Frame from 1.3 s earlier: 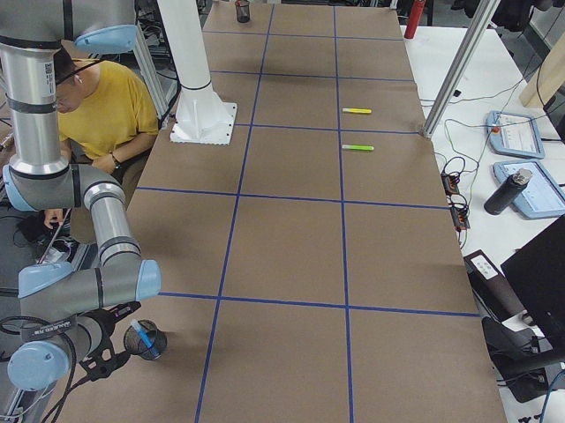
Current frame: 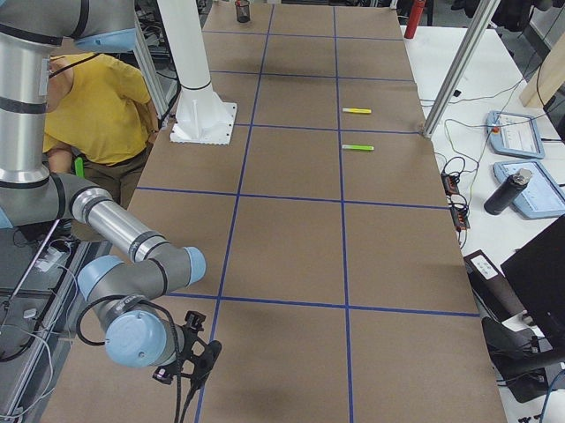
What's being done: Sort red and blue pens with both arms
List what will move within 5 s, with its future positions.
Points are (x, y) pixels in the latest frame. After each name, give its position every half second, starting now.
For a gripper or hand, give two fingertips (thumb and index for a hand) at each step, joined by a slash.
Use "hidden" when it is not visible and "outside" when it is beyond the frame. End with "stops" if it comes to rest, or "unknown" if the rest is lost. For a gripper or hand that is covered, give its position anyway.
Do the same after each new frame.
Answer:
green-handled reacher tool: (44, 245) (81, 239) (82, 247) (79, 257) (77, 259) (75, 257) (75, 254) (76, 250) (81, 247) (86, 234) (80, 238)
hand on the left: (69, 176)/(60, 182) (72, 181)/(66, 187) outside outside outside outside outside (78, 181)/(73, 187) (81, 183)/(75, 188) (85, 174)/(77, 178) (87, 170)/(78, 176)
hand on the right: outside outside outside outside outside outside outside (84, 182)/(92, 190) (85, 172)/(91, 184) (88, 167)/(89, 178) (85, 170)/(87, 181)
robot's right gripper: (199, 329)/(180, 364) (250, 312)/(246, 350) (300, 282)/(303, 315) (312, 272)/(316, 302) (304, 273)/(306, 303) (293, 277)/(294, 308) (290, 280)/(292, 311) (287, 284)/(288, 314) (286, 283)/(288, 314) (288, 279)/(289, 310) (288, 278)/(290, 309)

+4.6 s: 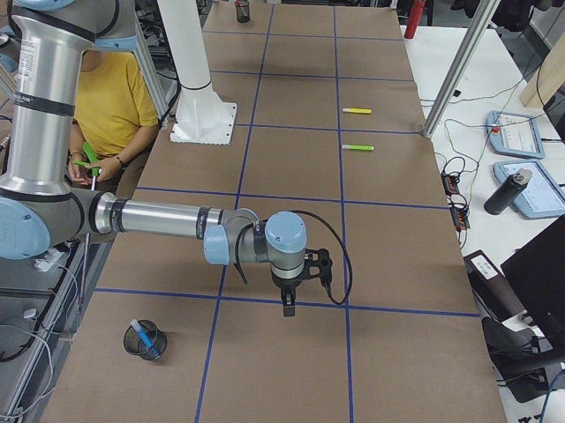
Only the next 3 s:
green-handled reacher tool: (87, 231) (78, 240) (69, 249) (65, 252) (63, 253) (63, 254) (67, 257)
hand on the right: (88, 166)/(89, 177) (84, 171)/(87, 181) (80, 177)/(84, 186) (81, 179)/(86, 187) (84, 179)/(89, 188) (91, 182)/(97, 190) (111, 189)/(119, 196)

